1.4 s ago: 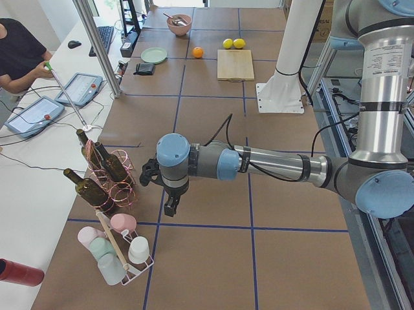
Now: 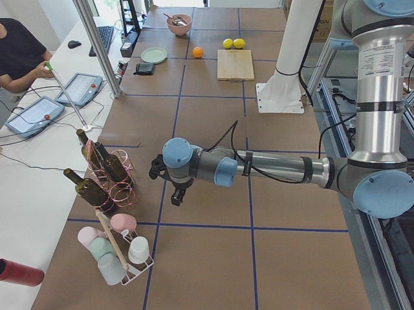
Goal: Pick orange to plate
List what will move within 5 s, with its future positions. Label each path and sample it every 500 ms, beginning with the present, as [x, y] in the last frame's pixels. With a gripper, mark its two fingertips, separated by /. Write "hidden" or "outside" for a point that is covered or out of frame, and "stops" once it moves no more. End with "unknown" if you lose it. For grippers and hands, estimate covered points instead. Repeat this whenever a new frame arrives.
light blue plate: hidden hidden hidden [188, 164] [190, 162] hidden hidden hidden hidden [205, 95] [205, 95]
robot's left gripper: [180, 200]/[189, 180] [187, 183]/[191, 165] [188, 182]/[191, 166] [191, 183]/[194, 170] [191, 178]/[193, 173] [191, 154]/[191, 153] [195, 113]/[195, 113] [204, 102]/[204, 102] [204, 104]/[204, 103] [203, 98]/[204, 87] [203, 95]/[204, 82]
robot's right gripper: [205, 4]/outside [205, 4]/outside [206, 4]/outside [206, 5]/[205, 0] [206, 5]/[205, 1] [206, 5]/[205, 1] [205, 7]/[204, 2] [206, 9]/[203, 5] [206, 11]/[204, 7] [205, 22]/[203, 18] [202, 39]/[203, 34]

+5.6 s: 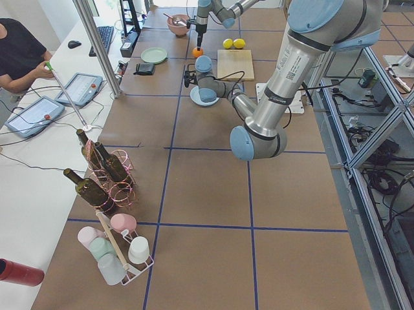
robot's left gripper: [203, 98]/[204, 84] [203, 98]/[204, 85] [203, 98]/[203, 84] [203, 97]/[203, 83] [203, 94]/[205, 79] [199, 103]/[201, 88] [198, 111]/[201, 95] [198, 111]/[201, 96] [198, 110]/[201, 95] [188, 123]/[193, 108] [170, 158]/[182, 144]
robot's right gripper: [198, 51]/[199, 45] [197, 54]/[198, 48] [198, 56]/[199, 49] [198, 56]/[198, 51] [193, 60]/[195, 56] [199, 79]/[201, 75] [201, 91]/[203, 86] [203, 95]/[204, 89] [202, 90]/[204, 84] [200, 51]/[203, 48] [201, 23]/[199, 18]

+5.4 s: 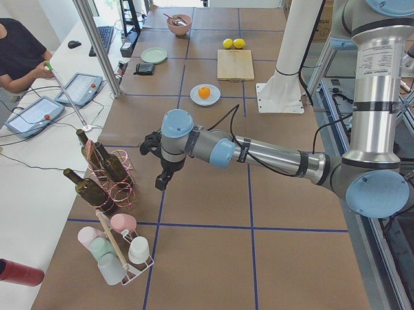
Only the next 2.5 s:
robot's left gripper: [164, 188]/[177, 170] [176, 203]/[187, 183] [184, 206]/[193, 185] [192, 207]/[201, 185] [187, 202]/[196, 181] [181, 202]/[190, 181]

